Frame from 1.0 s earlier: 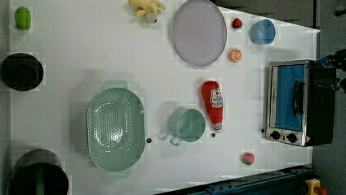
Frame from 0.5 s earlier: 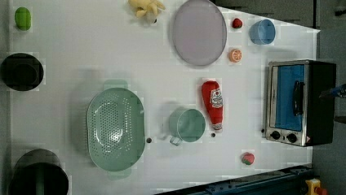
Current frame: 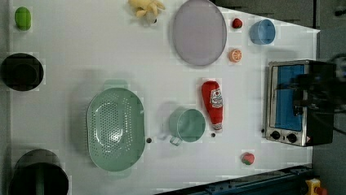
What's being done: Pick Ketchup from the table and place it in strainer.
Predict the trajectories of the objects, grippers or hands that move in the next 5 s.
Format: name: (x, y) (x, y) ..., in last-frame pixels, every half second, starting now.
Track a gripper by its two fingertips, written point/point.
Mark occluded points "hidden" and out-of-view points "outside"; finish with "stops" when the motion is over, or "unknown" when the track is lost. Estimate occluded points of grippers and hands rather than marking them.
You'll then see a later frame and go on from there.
red plush ketchup bottle: (213, 105) (213, 105) (214, 104) (220, 102) (227, 99) (232, 97) (215, 105) (195, 113) (153, 123) (122, 129) (114, 127)
robot gripper: (277, 87)/(294, 103) (232, 103)/(251, 103) (221, 98)/(237, 100) (221, 97)/(237, 99) (221, 96)/(237, 97) (220, 95)/(236, 97) (201, 103)/(219, 105) (179, 112)/(199, 114) (139, 123)/(159, 125) (126, 127)/(147, 129) (169, 116)/(189, 121)

